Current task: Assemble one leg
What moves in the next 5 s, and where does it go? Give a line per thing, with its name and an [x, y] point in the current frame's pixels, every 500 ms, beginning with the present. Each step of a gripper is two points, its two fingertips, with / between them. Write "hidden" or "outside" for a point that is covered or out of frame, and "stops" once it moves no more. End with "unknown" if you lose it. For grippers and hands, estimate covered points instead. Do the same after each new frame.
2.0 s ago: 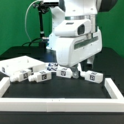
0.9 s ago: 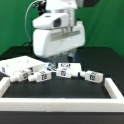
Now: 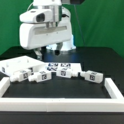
gripper: [42, 60]/[56, 56] [39, 57]/[53, 54] [36, 58]/[49, 55] [27, 58]/[40, 55] [29, 59]/[41, 56] [23, 63]/[35, 60] [23, 63]/[35, 60] [22, 63]/[35, 60] [29, 61]/[40, 58] [31, 67]/[42, 63] [25, 67]/[37, 63]

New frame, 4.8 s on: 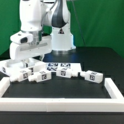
white square tabletop: [21, 66] [17, 67] [15, 67] [25, 59] [33, 55] [42, 61] [49, 67] [59, 74] [63, 78] [68, 84] [71, 87]
white table leg with tags: [22, 75] [22, 75] [22, 75] [24, 77] [25, 78] stops
gripper: [27, 67]/[39, 64] [28, 66]/[35, 64] [31, 65]/[32, 65] [38, 60]/[39, 60] [51, 55]/[52, 55] [61, 57]/[62, 56] [64, 60]/[64, 60] [73, 68]/[73, 68] [72, 69]/[72, 69] [76, 77]/[76, 76] [75, 77]/[75, 76]

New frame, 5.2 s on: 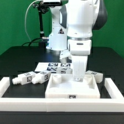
white square tabletop: [72, 88] [84, 90] [86, 90] stops
gripper: [77, 79]/[77, 78] [87, 81]/[87, 81] [88, 81]/[88, 81] [88, 83]/[87, 80] [85, 75]/[85, 69] [98, 67]/[103, 62] [97, 68]/[102, 64] [93, 73]/[99, 68] [93, 73]/[98, 70] [96, 71]/[96, 71] [96, 71]/[96, 71]

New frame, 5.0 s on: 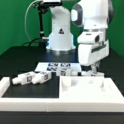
white table leg with tags: [93, 76] [93, 76] [93, 76] [94, 75] [97, 75] [97, 73] [94, 68] stops
gripper: [96, 71]/[96, 71] [92, 69]/[97, 66] [90, 74]/[97, 70] [90, 76]/[97, 71] [92, 75]/[95, 72] [88, 71]/[92, 69] [88, 68]/[93, 67] [86, 69]/[95, 66] [93, 65]/[104, 62] [92, 65]/[103, 61] [91, 66]/[103, 64]

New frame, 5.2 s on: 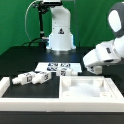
white square tabletop: [86, 90] [86, 90] [86, 90] [86, 90] [86, 90] [86, 90] [86, 90] [86, 90] [86, 90] [84, 90] [81, 90]
white table leg with tags: [94, 68] [94, 68] [93, 68] [89, 63] [86, 59] [86, 63] [85, 67] [99, 69] [107, 75] [106, 81] [104, 85]
gripper: [91, 67]/[104, 66] [91, 70]/[104, 69] [95, 70]/[100, 70] [95, 60]/[101, 59] [84, 57]/[92, 56] [87, 56]/[95, 55] [82, 58]/[91, 58] [101, 60]/[110, 59] [104, 61]/[113, 61] [107, 72]/[115, 71] [102, 75]/[110, 74]

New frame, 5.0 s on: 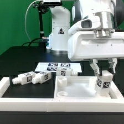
white square tabletop: [81, 90] [81, 90] [81, 90] [81, 90] [83, 90] [84, 90] [87, 89] stops
white table leg with tags: [104, 85] [104, 85] [104, 85] [104, 85] [104, 85] [104, 85] [106, 85] [108, 85] stops
gripper: [102, 75]/[110, 74] [99, 75]/[112, 74] [99, 75]/[120, 73] [94, 79]/[114, 76] [96, 79]/[109, 77] [98, 79]/[108, 79] [103, 77]/[110, 79] [102, 77]/[113, 79] [96, 78]/[119, 77] [98, 81]/[117, 77] [103, 79]/[113, 79]

